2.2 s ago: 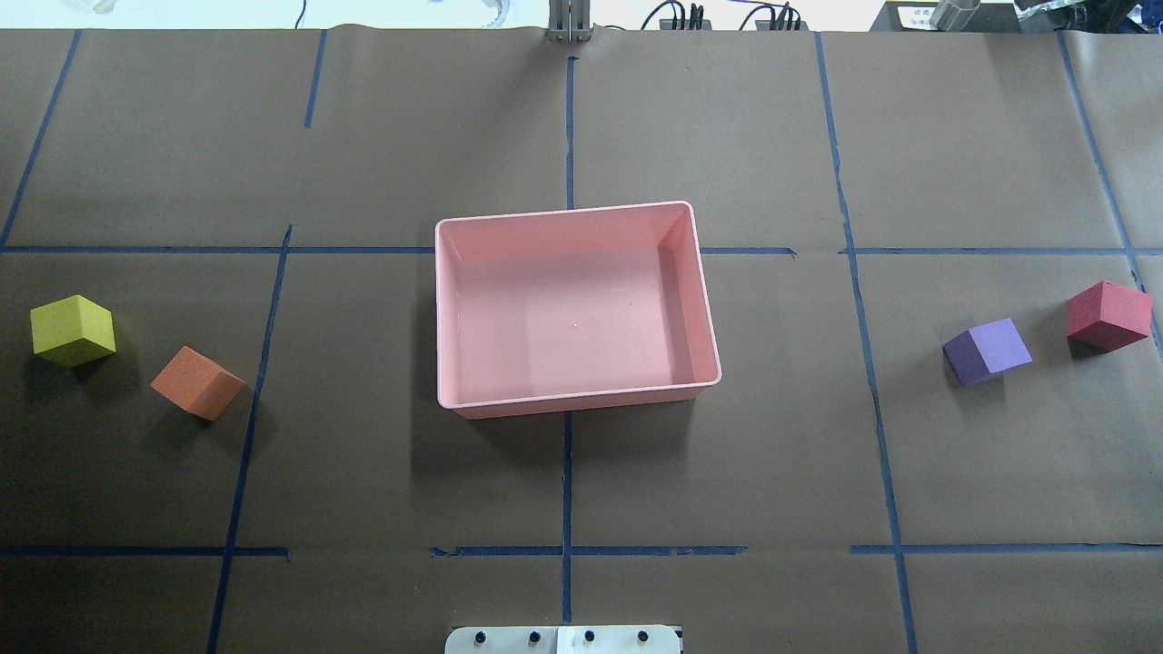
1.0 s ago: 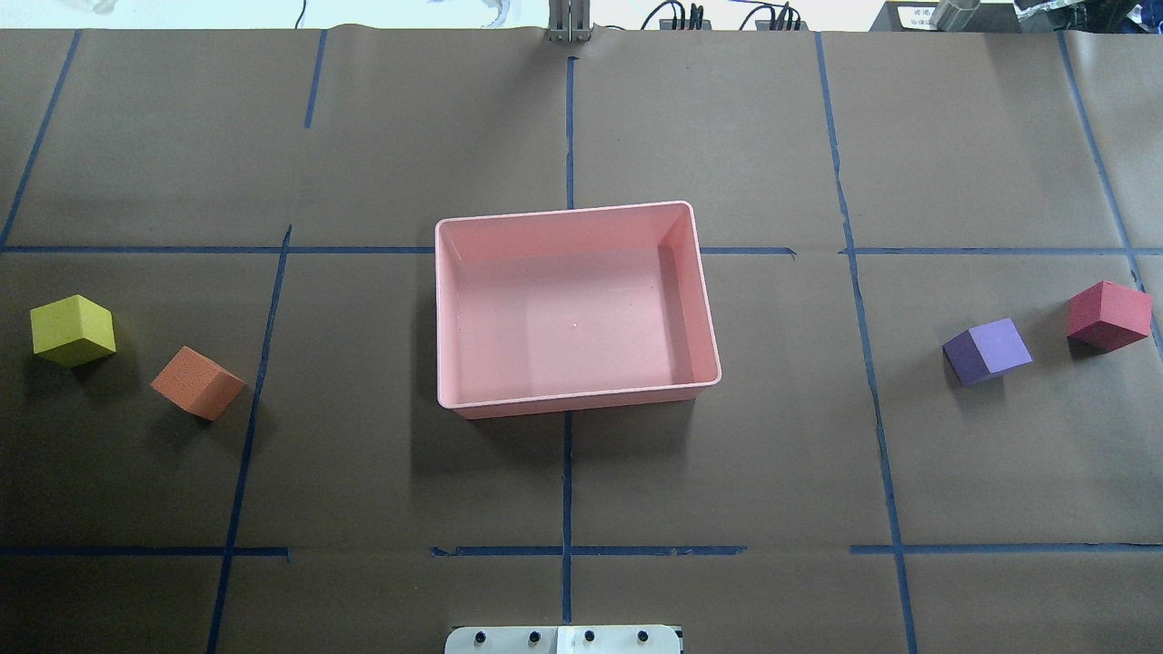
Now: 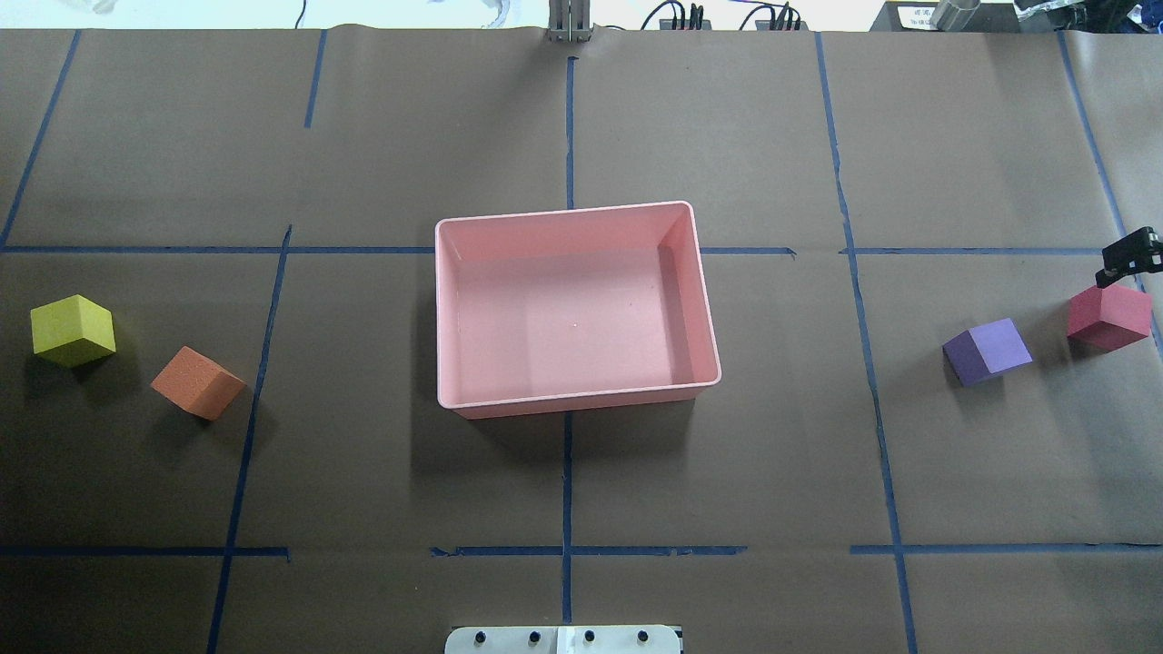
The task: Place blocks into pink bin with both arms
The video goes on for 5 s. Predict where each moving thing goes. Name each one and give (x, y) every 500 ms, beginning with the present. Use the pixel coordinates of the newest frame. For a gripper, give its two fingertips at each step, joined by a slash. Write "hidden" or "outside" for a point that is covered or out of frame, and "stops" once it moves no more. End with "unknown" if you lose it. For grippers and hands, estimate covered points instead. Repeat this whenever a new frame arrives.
red block: (1108, 316) (1108, 316) (1105, 309) (1099, 298) (941, 301) (783, 303) (658, 306) (600, 307) stops
yellow block: (73, 331) (73, 331) (73, 331) (73, 331) (73, 331) (73, 331) (73, 331) (73, 331) (73, 331) (73, 331) (118, 293)
robot's left gripper: outside outside outside outside outside outside outside outside/(60, 309) (17, 330)/(85, 319) (30, 335)/(96, 324) (77, 316)/(115, 310)
robot's right gripper: (1102, 281)/outside (1086, 299)/(1155, 309) (1086, 311)/(1153, 320) (1079, 295)/(1125, 300) (969, 248)/(1014, 256) (740, 275)/(784, 291) (628, 307)/(673, 323) (591, 303)/(658, 327) (609, 280)/(675, 305) (680, 245)/(746, 275) (782, 227)/(846, 258)

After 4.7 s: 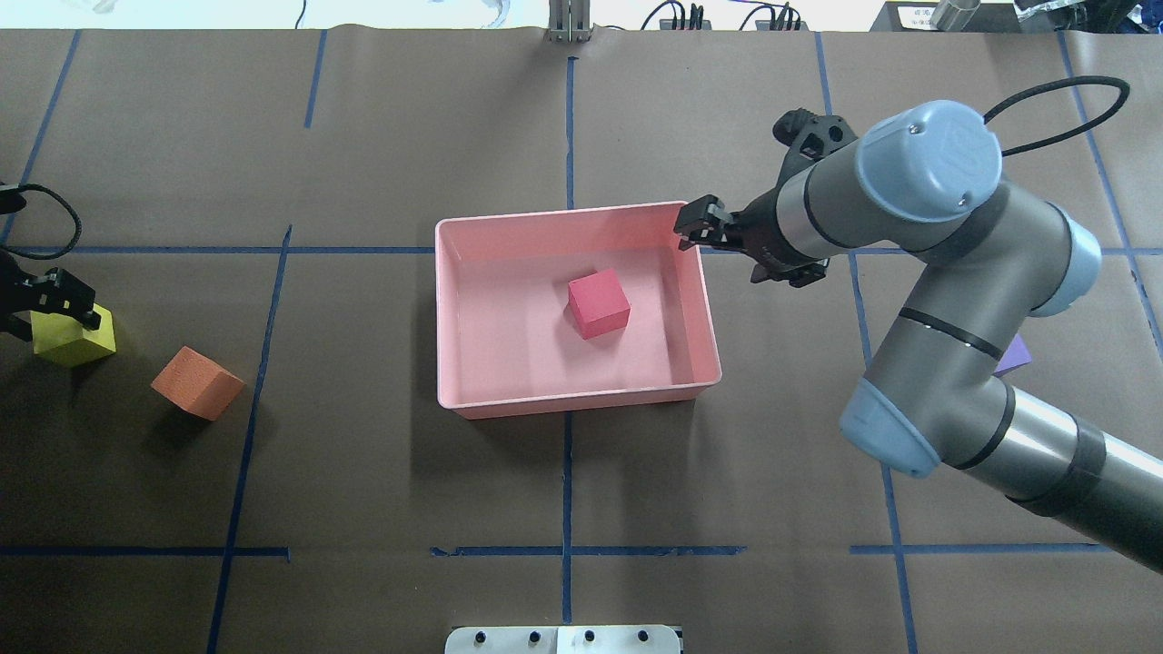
yellow block: (73, 331) (140, 274) (204, 225) (334, 218) (487, 294) (519, 308) (540, 318) stops
purple block: (987, 351) (987, 351) (987, 351) (987, 351) (987, 351) (987, 351) (988, 351) (989, 347) (940, 305) (843, 267) (715, 286)
robot's left gripper: (42, 335)/(97, 326) (101, 296)/(135, 291) (206, 223)/(240, 213) (365, 234)/(399, 219) (460, 293)/(503, 281) (462, 308)/(530, 291) (461, 307)/(529, 291) (425, 291)/(493, 273) (309, 319)/(375, 307) (209, 336)/(277, 334) (177, 348)/(246, 345)
robot's right gripper: (711, 235)/(776, 266) (824, 229)/(890, 257) (936, 259)/(1005, 273) (1003, 314)/(1074, 311) (995, 333)/(1061, 322) (974, 347)/(1036, 334) (970, 357)/(1032, 342) (975, 358)/(1019, 348) (944, 330)/(985, 320) (820, 261)/(866, 259) (678, 285)/(728, 290)

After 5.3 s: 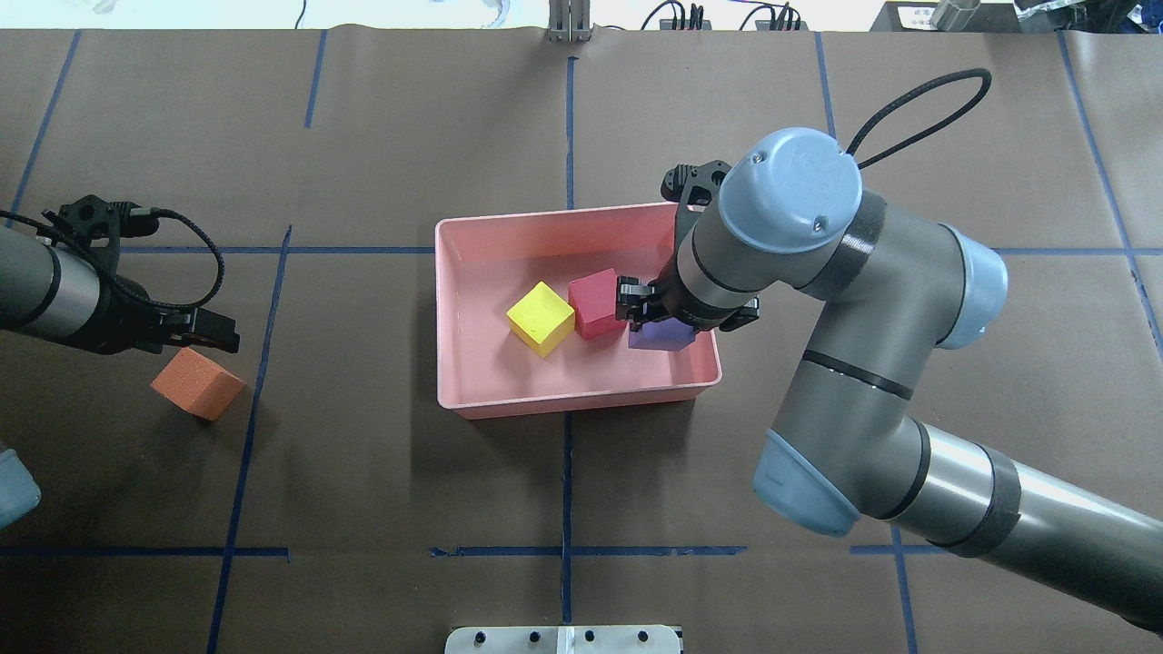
purple block: (663, 323) (635, 348) (625, 341) stops
orange block: (198, 383) (198, 383) (198, 383) (198, 383) (205, 383) (270, 361) (402, 310) (479, 319) (499, 367) stops
robot's left gripper: (163, 345)/(233, 346) (144, 347)/(205, 373) (156, 349)/(212, 380) (173, 366)/(226, 400) (184, 374)/(229, 402) (248, 357)/(280, 373) (397, 301)/(434, 303) (467, 307)/(511, 305) (445, 295)/(513, 291) (330, 263)/(396, 263) (103, 245)/(166, 272)
robot's right gripper: (637, 322)/(686, 327) (620, 331)/(693, 339) (628, 310)/(700, 319) (651, 277)/(724, 290) (781, 236)/(855, 251) (894, 243)/(968, 257) (939, 244)/(1013, 259) (939, 243)/(1013, 258) (940, 241)/(1014, 256) (998, 223)/(1074, 238) (1145, 245)/outside

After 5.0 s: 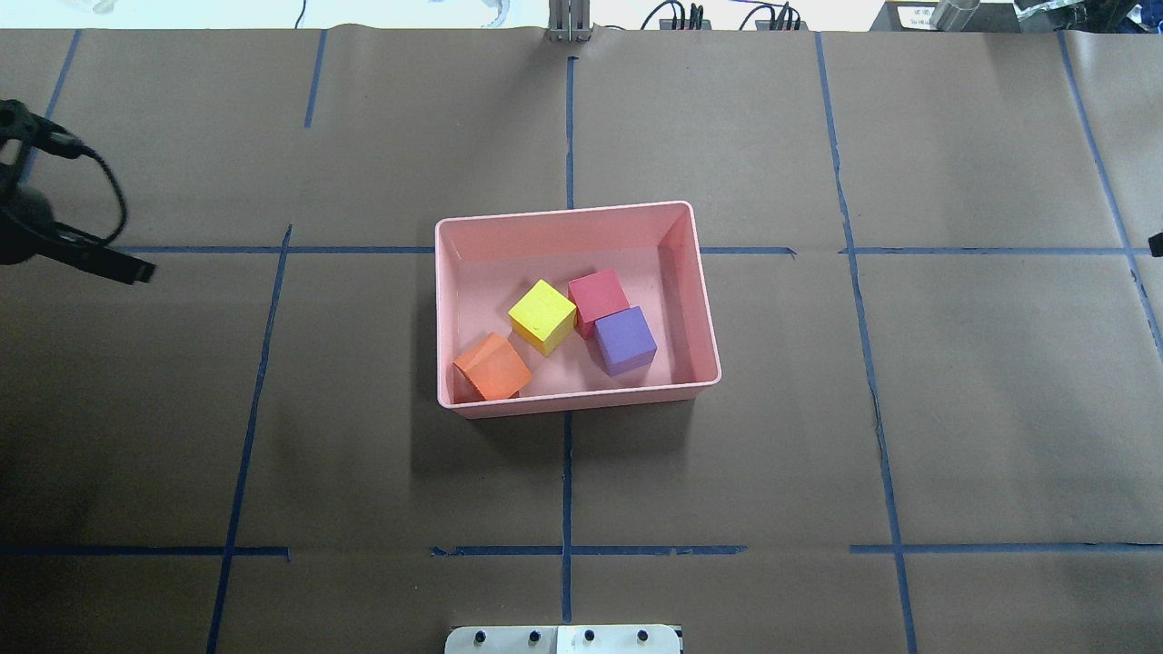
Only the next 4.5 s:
robot's left gripper: (103, 245)/(166, 272) outside outside outside outside outside outside outside outside outside
robot's right gripper: (1145, 245)/outside outside outside outside outside outside outside outside stops

